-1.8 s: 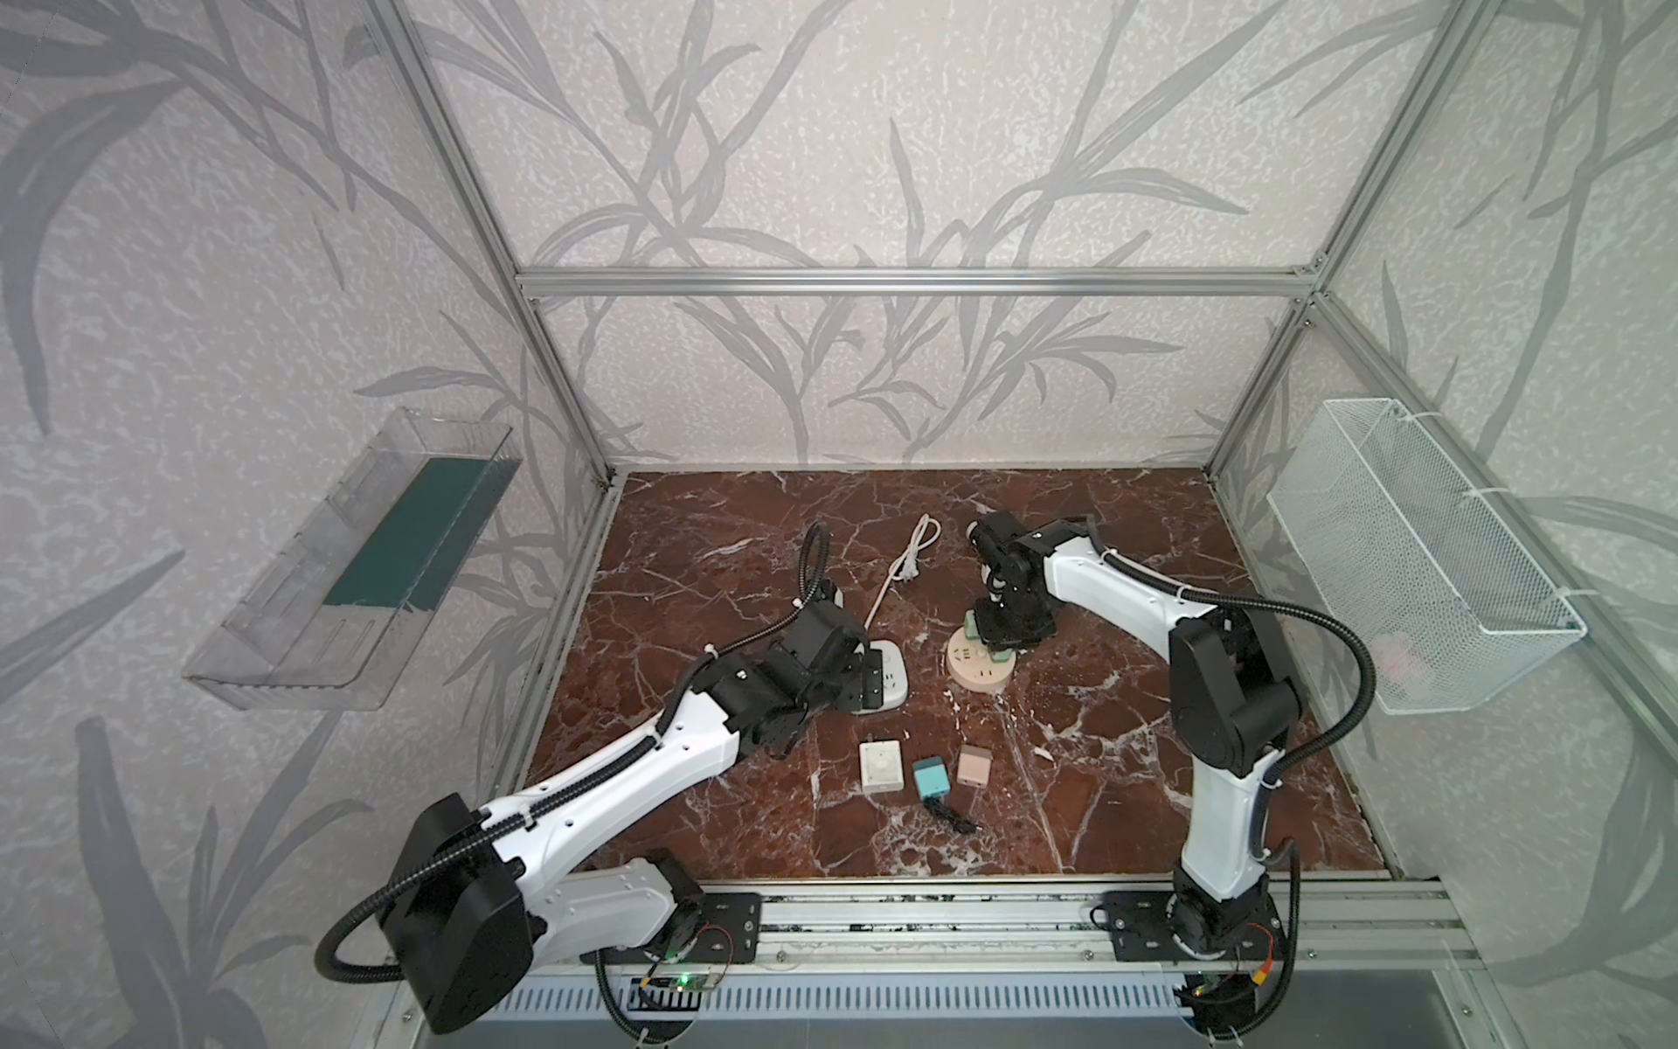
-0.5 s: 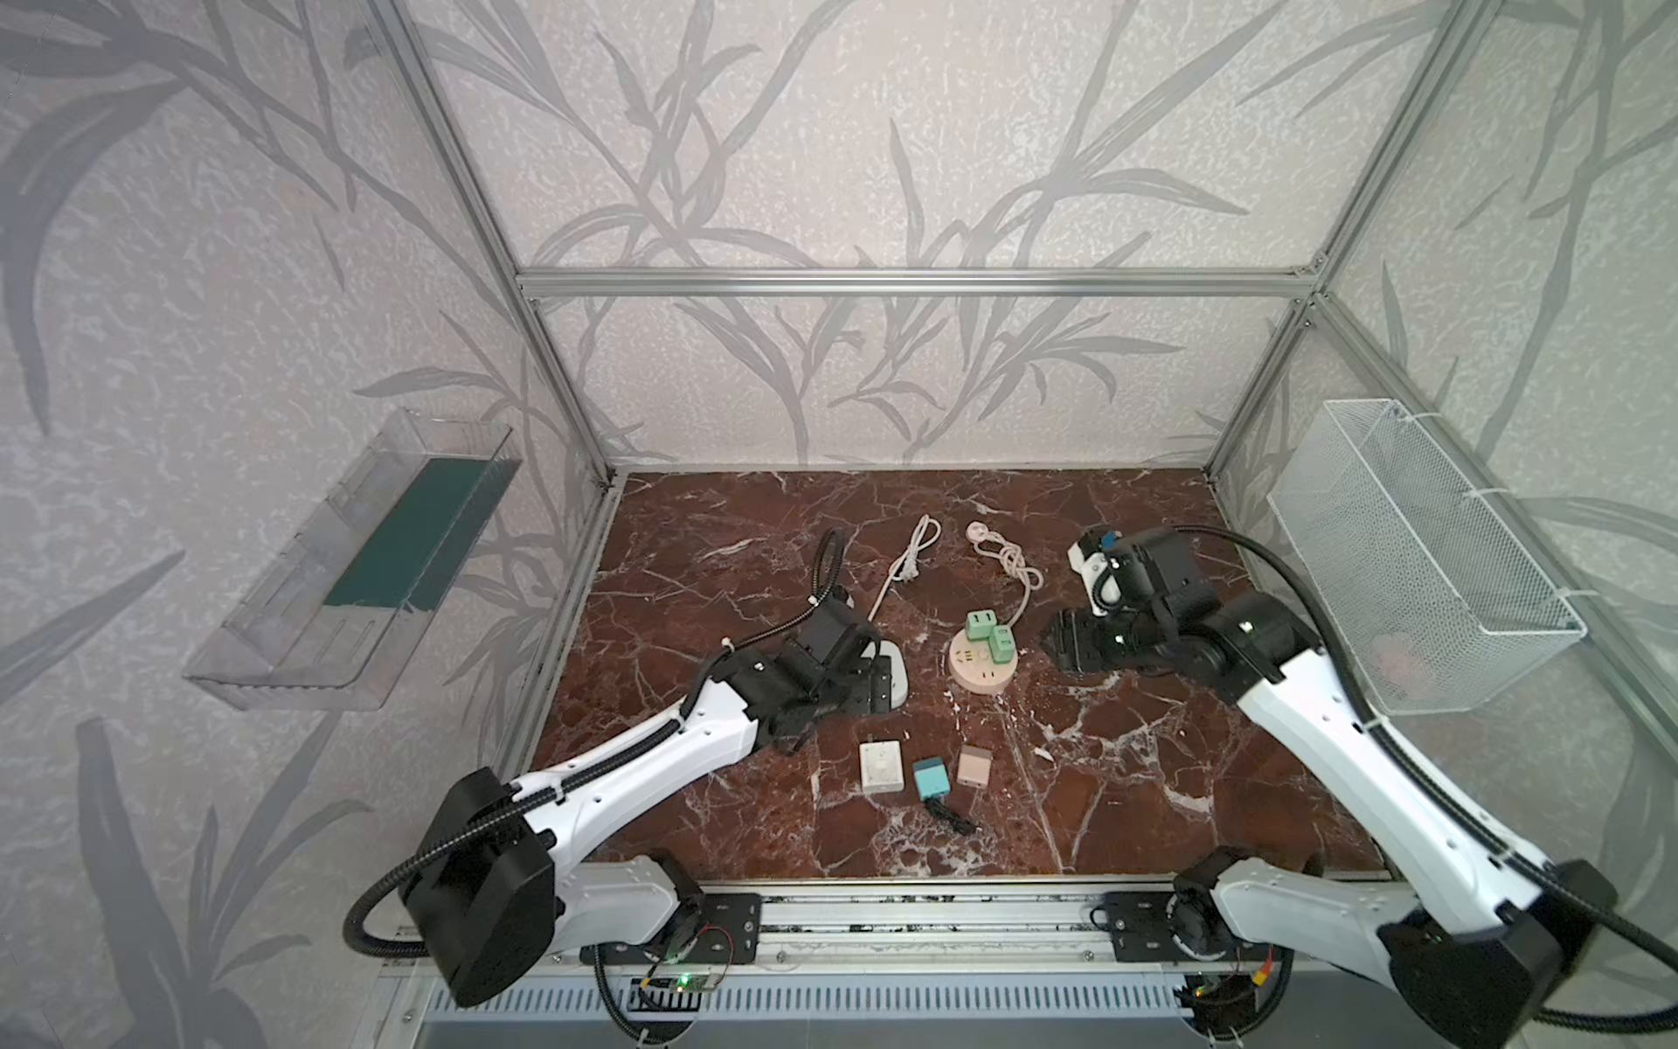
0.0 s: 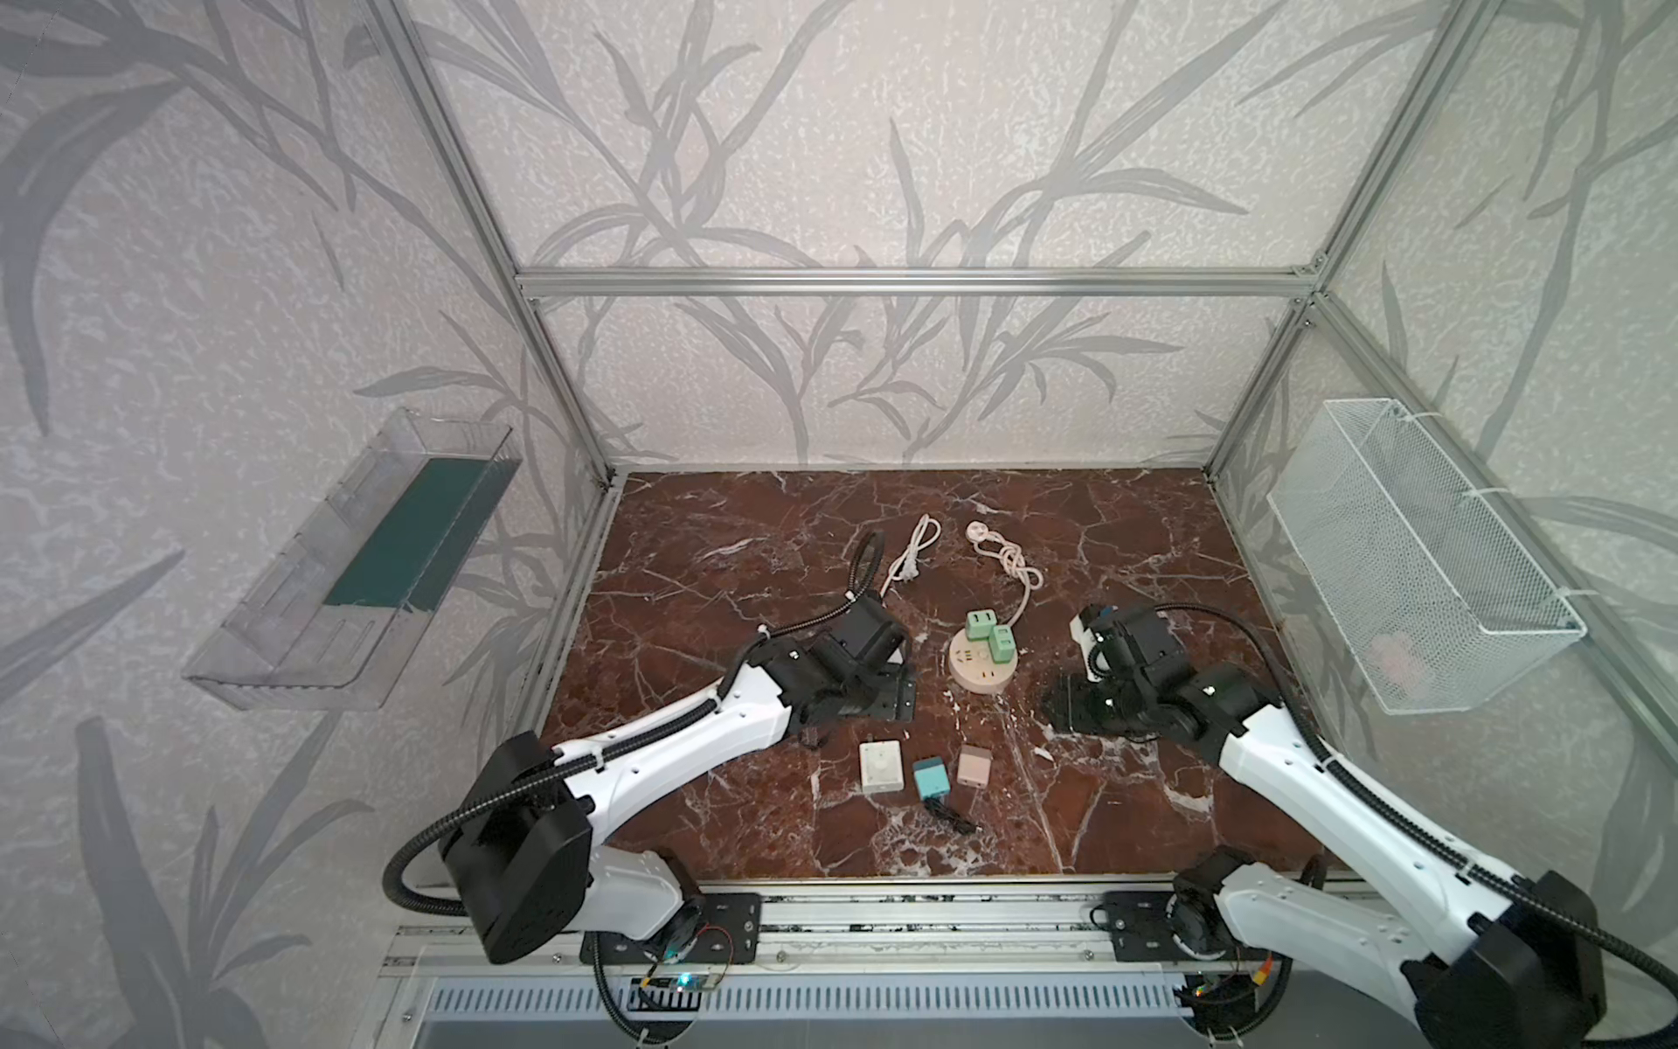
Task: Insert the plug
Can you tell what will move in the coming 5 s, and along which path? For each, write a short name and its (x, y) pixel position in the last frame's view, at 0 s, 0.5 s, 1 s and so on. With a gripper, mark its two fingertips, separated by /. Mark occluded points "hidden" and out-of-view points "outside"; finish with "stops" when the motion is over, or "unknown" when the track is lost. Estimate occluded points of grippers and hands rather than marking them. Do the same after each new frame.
pink plug adapter: (973, 766) (973, 766) (973, 766) (973, 766) (973, 766) (973, 766) (973, 766) hidden hidden hidden (936, 589)
robot's left gripper: (851, 684)/(912, 691) (908, 718)/(956, 736) (949, 734)/(996, 758) (948, 746)/(992, 771) (960, 749)/(1001, 772) (966, 753)/(1003, 773) (963, 757)/(995, 776) (968, 757)/(989, 770) (968, 737)/(990, 748) (974, 587)/(999, 583) (920, 592)/(928, 570)
robot's right gripper: (1040, 705)/(1076, 708) (1040, 711)/(1072, 714) (1041, 710)/(1076, 714) (1059, 715)/(1095, 718) (1061, 716)/(1097, 720) (1059, 717)/(1094, 720) (1058, 715)/(1093, 718) (1058, 714)/(1093, 716) (1056, 708)/(1091, 711) (1040, 648)/(1071, 649) (991, 629)/(1016, 621)

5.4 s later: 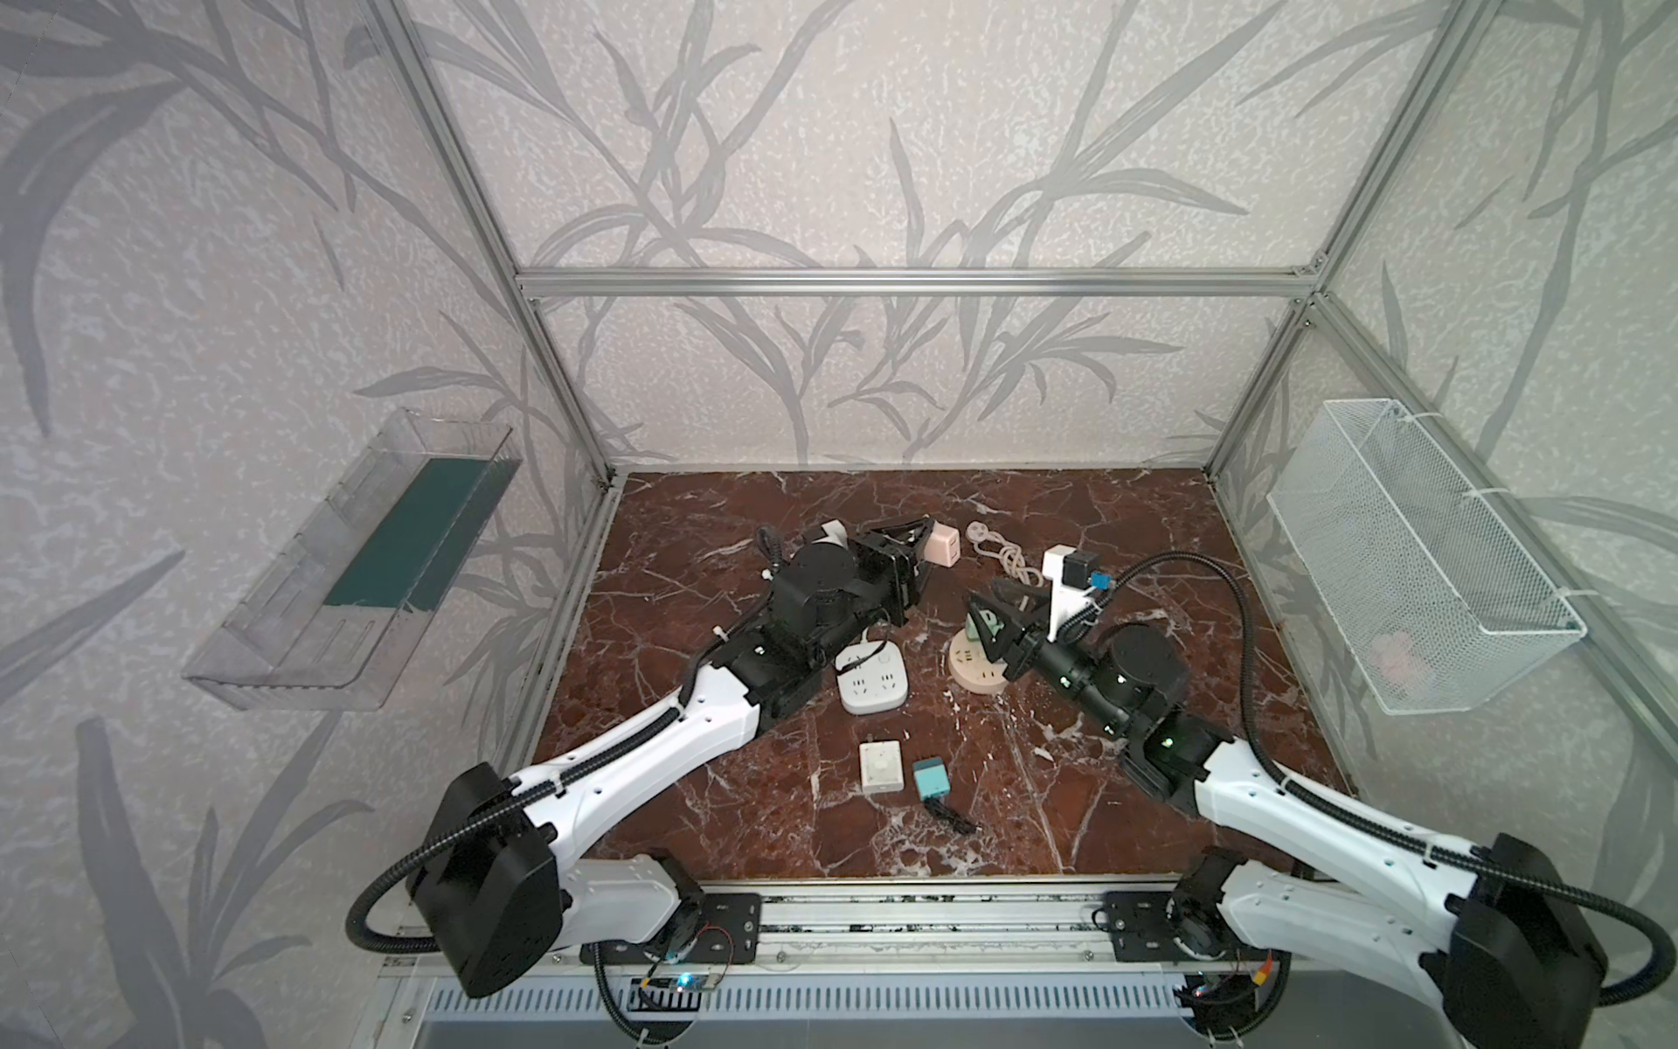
pink plug adapter: (941, 543) (962, 543) (970, 543) (972, 543) (973, 549) (979, 558) (980, 585) hidden hidden hidden hidden
robot's left gripper: (933, 546)/(931, 523) (956, 544)/(954, 521) (966, 548)/(964, 526) (969, 546)/(967, 523) (973, 551)/(972, 528) (871, 580)/(904, 528) (797, 594)/(861, 567) (766, 607)/(837, 591) (776, 604)/(846, 591) stops
robot's right gripper: (965, 594)/(989, 582) (960, 581)/(987, 565) (962, 567)/(988, 551) (954, 551)/(977, 538) (959, 554)/(975, 544) (974, 558)/(991, 550) (974, 591)/(991, 587) (970, 602)/(988, 600) (959, 603)/(977, 601) (955, 606)/(972, 604) (962, 623)/(978, 621)

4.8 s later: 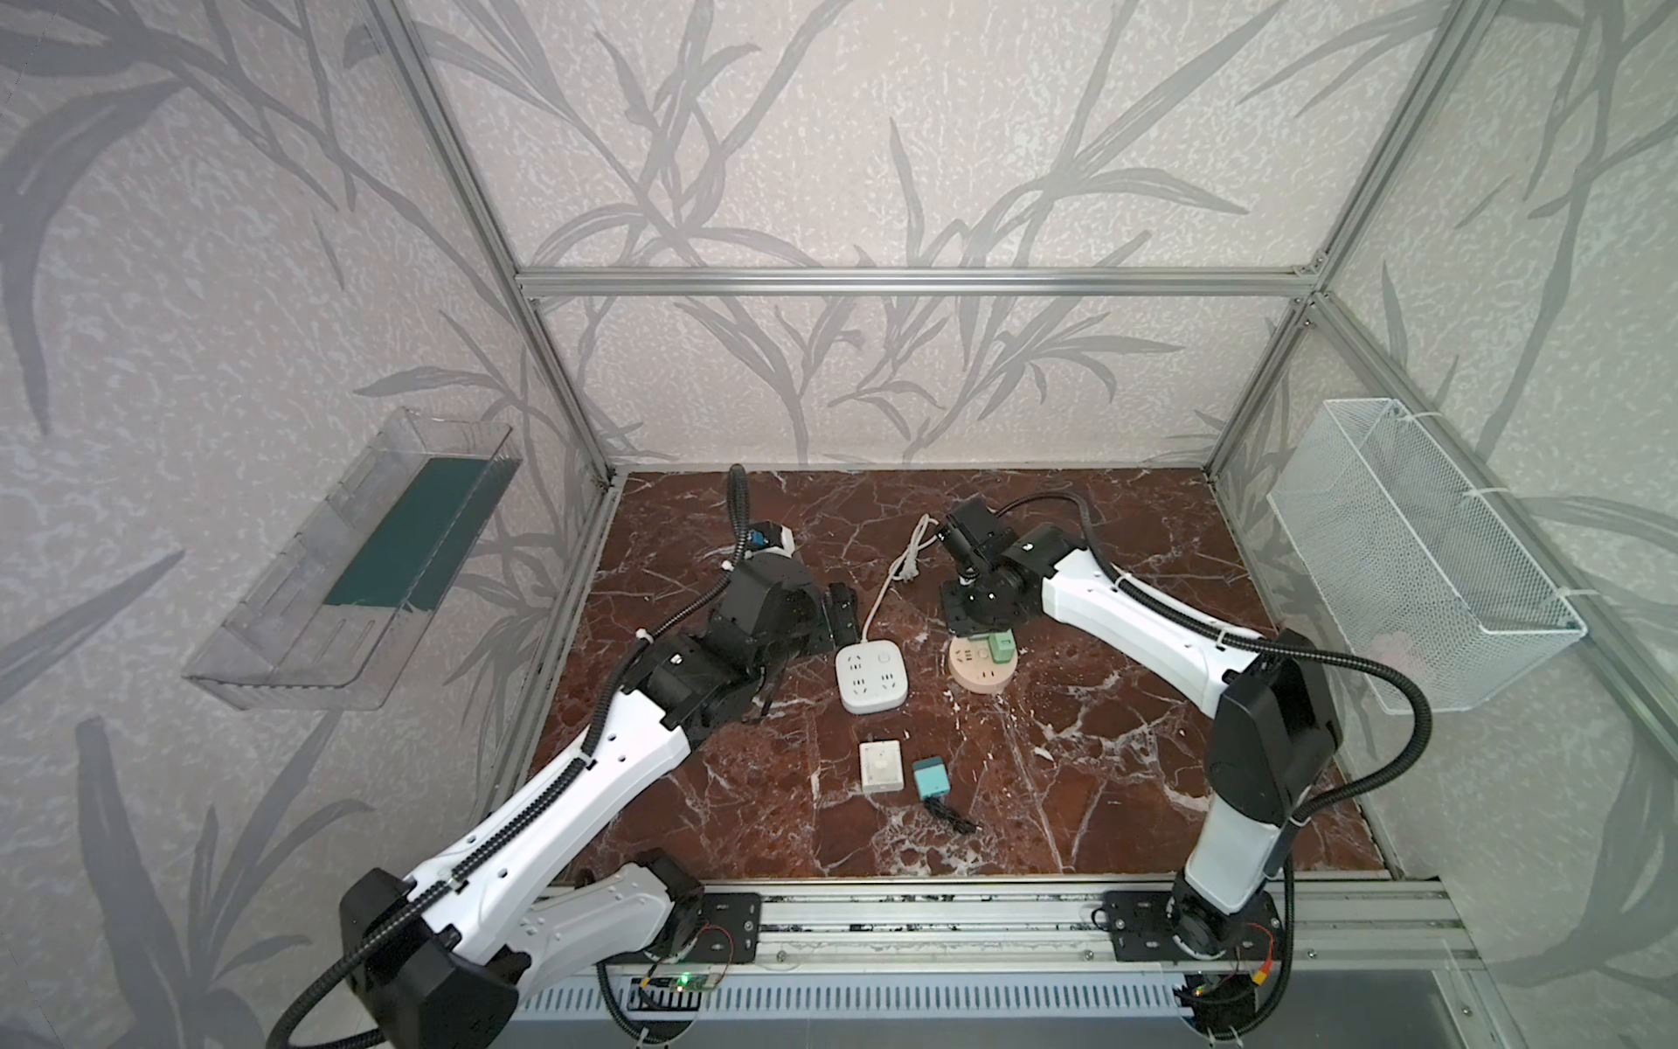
round pink power strip: (981, 661) (981, 661) (981, 661) (981, 661) (981, 661) (982, 660) (984, 659) (987, 659) (1000, 669) (1010, 677) (1012, 679)
robot's left gripper: (785, 608)/(852, 595) (789, 608)/(856, 594) (793, 610)/(859, 597) (795, 612)/(860, 599) (796, 614)/(862, 601) (799, 616)/(864, 603) (799, 619)/(864, 606) (798, 621)/(863, 609) (802, 623)/(867, 610) (806, 630)/(869, 617) (810, 634)/(873, 621)
robot's right gripper: (957, 619)/(974, 617) (964, 628)/(980, 626) (962, 637)/(979, 635) (964, 638)/(981, 636) (965, 640)/(981, 638) (964, 642)/(981, 640) (960, 642)/(976, 641) (966, 644)/(982, 641) (971, 650)/(988, 647) (993, 671)/(1009, 668) (998, 673)/(1014, 671)

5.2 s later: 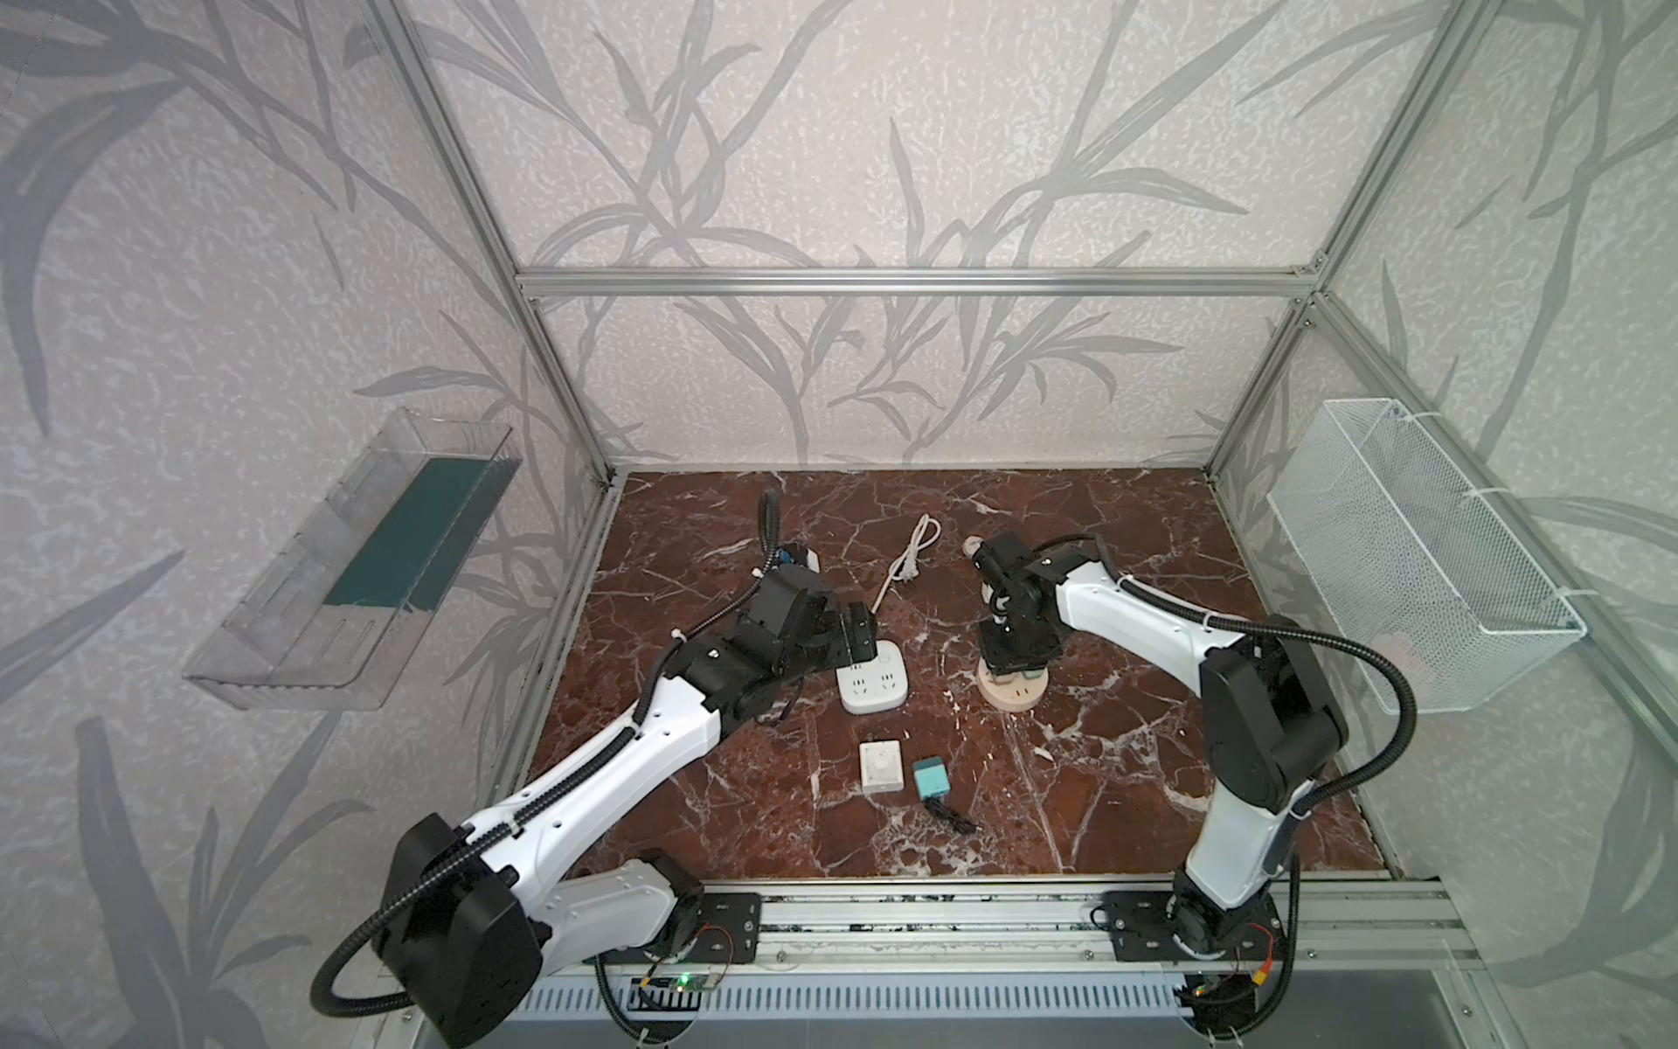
robot's left gripper: (811, 633)/(873, 620) (814, 645)/(876, 633) (817, 645)/(878, 633) (813, 649)/(874, 637) (805, 638)/(868, 626) (803, 639)/(867, 628) (803, 640)/(866, 629) (807, 642)/(870, 631) (808, 643)/(871, 632) (814, 653)/(877, 642) (808, 669)/(870, 657)
robot's right gripper: (996, 673)/(1013, 671) (996, 681)/(1012, 678) (995, 683)/(1011, 680) (995, 682)/(1012, 679) (992, 687)/(1021, 684) (1008, 667)/(1038, 664) (1038, 644)/(1040, 644) (1031, 649)/(1033, 649) (1032, 629)/(1034, 629) (975, 681)/(1001, 674) (956, 769)/(991, 756)

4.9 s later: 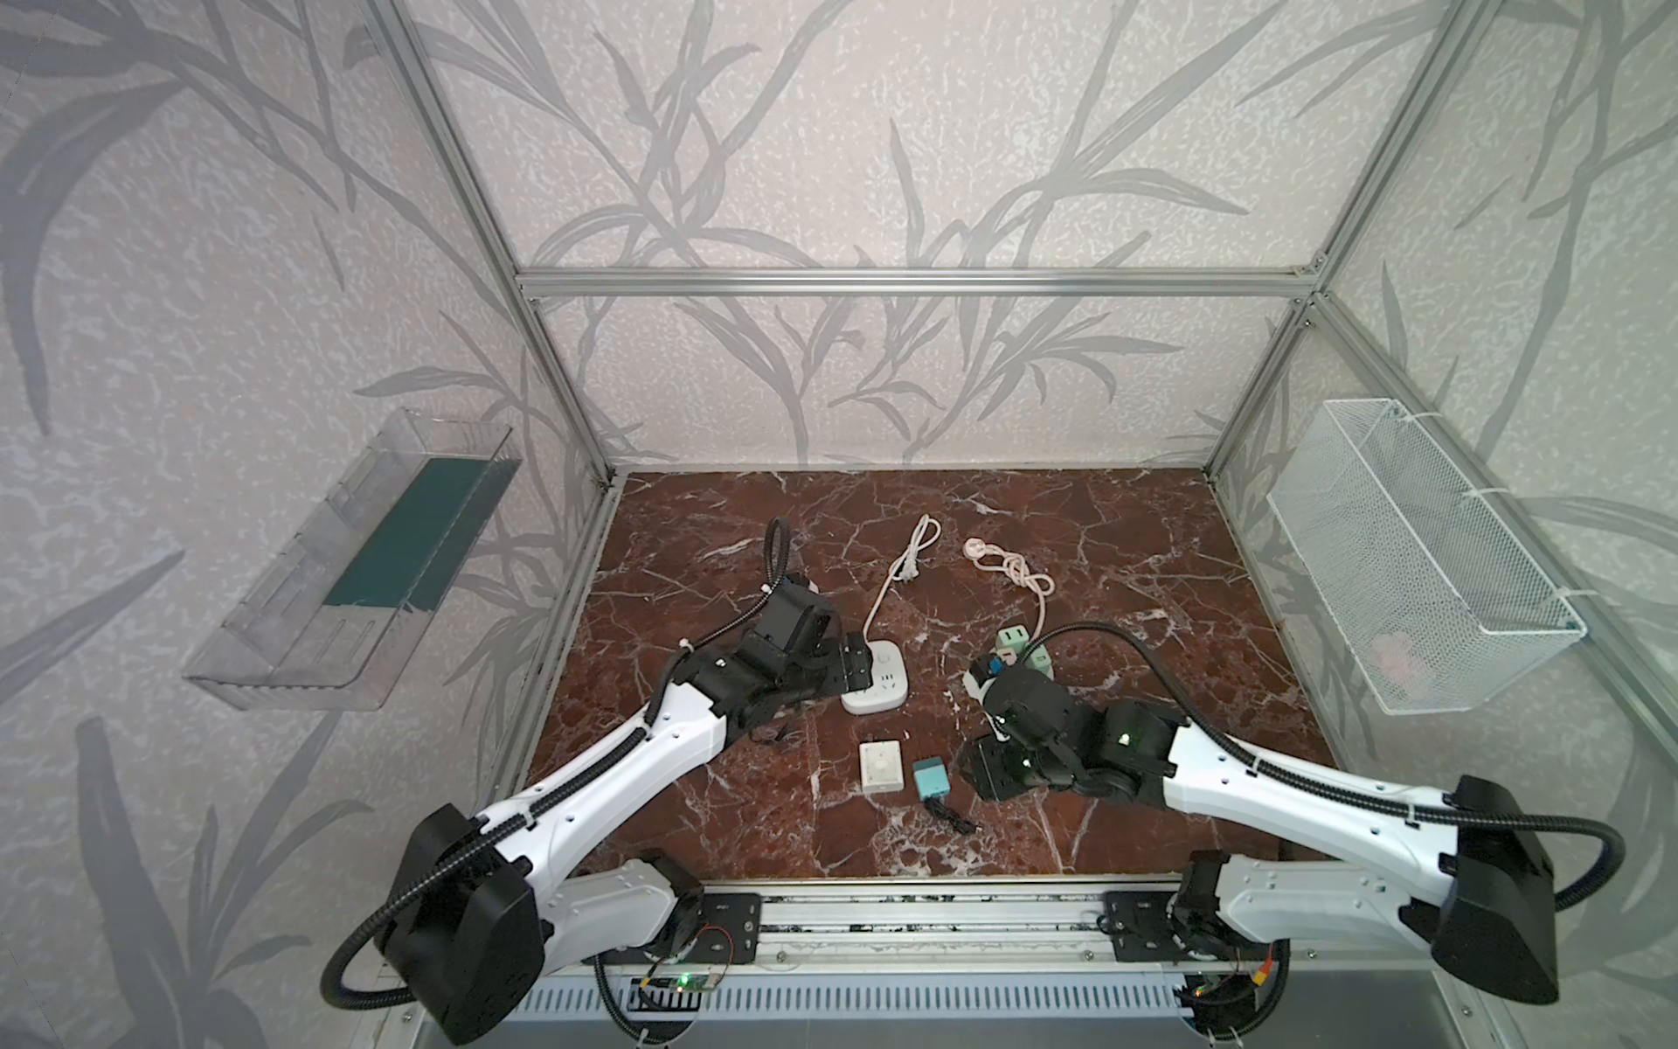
teal plug adapter: (931, 779) (931, 779) hidden hidden hidden hidden hidden (918, 698) stops
robot's left gripper: (808, 669)/(870, 657) (806, 669)/(869, 656) (803, 671)/(866, 658) (802, 674)/(865, 661) (801, 676)/(864, 662) (797, 675)/(860, 662) (802, 671)/(861, 658) (861, 689)/(903, 680) (899, 690)/(923, 681) (914, 686)/(923, 682) (914, 683)/(920, 680)
robot's right gripper: (959, 767)/(990, 755) (942, 794)/(978, 778) (920, 794)/(956, 776) (912, 797)/(947, 779) (916, 798)/(946, 782) (923, 795)/(947, 781) (922, 740)/(946, 722) (919, 722)/(940, 702) (915, 721)/(935, 700) (912, 715)/(932, 693) (906, 702)/(936, 673)

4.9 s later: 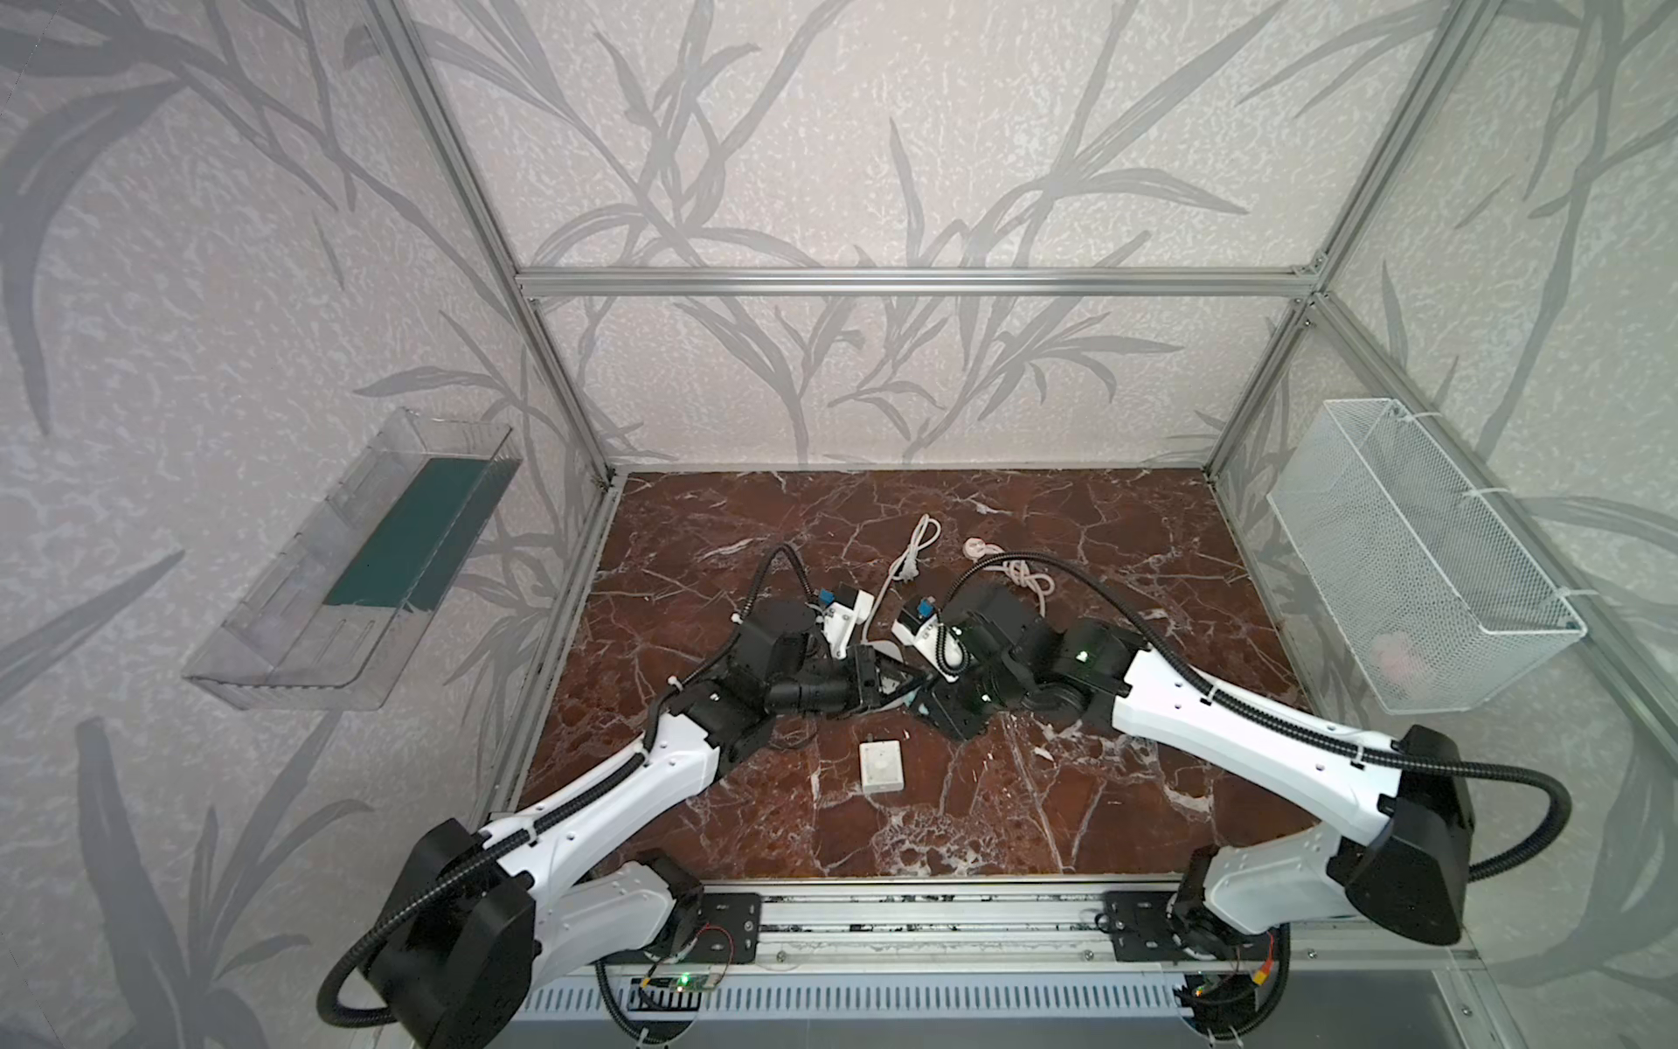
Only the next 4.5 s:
teal plug adapter: (920, 692) (929, 668) (937, 652) (940, 645) (937, 642) (935, 637) (933, 635) (933, 637) (914, 625) (883, 602)
robot's left gripper: (917, 683)/(923, 681) (916, 661)/(922, 656) (930, 643)/(932, 636) (930, 641)/(932, 634) (929, 639)/(930, 632) (927, 634)/(927, 626) (926, 635)/(926, 627) (927, 639)/(926, 631) (922, 633)/(919, 621) (837, 644)/(841, 593)
robot's right gripper: (913, 710)/(934, 688) (931, 676)/(965, 645) (933, 656)/(962, 616) (927, 664)/(952, 626) (924, 666)/(943, 637) (922, 656)/(940, 630) (922, 656)/(939, 630) (923, 659)/(940, 634) (913, 649)/(932, 629) (878, 610)/(898, 597)

